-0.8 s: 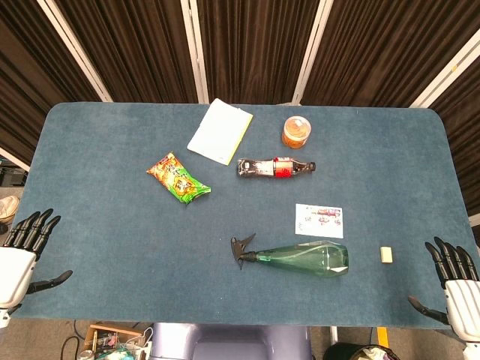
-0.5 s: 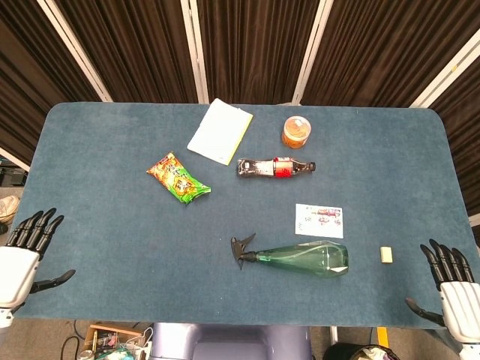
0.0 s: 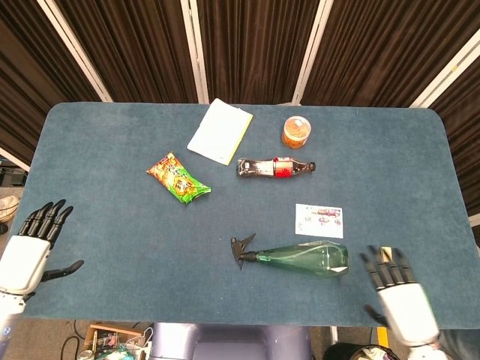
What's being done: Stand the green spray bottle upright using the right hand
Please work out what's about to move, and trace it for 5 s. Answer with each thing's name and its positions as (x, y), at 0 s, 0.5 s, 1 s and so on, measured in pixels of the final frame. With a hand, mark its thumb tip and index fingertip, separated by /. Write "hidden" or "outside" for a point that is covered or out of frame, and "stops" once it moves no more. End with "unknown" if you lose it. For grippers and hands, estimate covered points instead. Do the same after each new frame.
green spray bottle: (299, 257) (299, 257) (299, 257) (301, 258) (305, 256) (301, 256) (294, 247) (303, 230) (307, 227) (296, 237) (293, 237)
left hand: (83, 261)/(73, 207) (85, 256)/(76, 202) (86, 252)/(77, 198) (84, 249)/(75, 195) (83, 248)/(73, 195) (81, 250)/(70, 196) (82, 252)/(71, 198) (84, 253)/(73, 199) (85, 254)/(74, 200) (88, 255)/(79, 201) (87, 255)/(78, 201)
right hand: (365, 307)/(361, 254) (322, 288)/(312, 246) (290, 273)/(277, 243) (282, 267)/(271, 240) (283, 265)/(274, 229) (275, 259)/(269, 230) (278, 239)/(275, 213) (291, 245)/(301, 185) (295, 239)/(303, 214) (285, 252)/(292, 227) (282, 252)/(288, 227)

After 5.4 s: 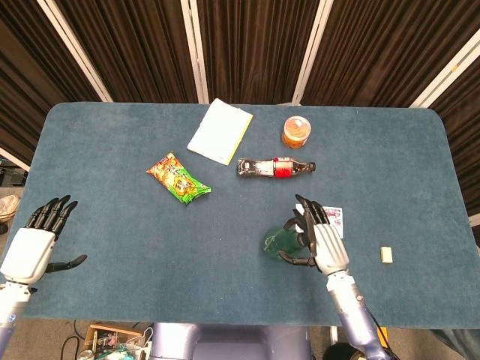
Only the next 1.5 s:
green spray bottle: (290, 238) (282, 235) (280, 229) (280, 229)
right hand: (279, 253)/(285, 227) (282, 263)/(287, 210) (294, 264)/(303, 211) (329, 271)/(335, 216)

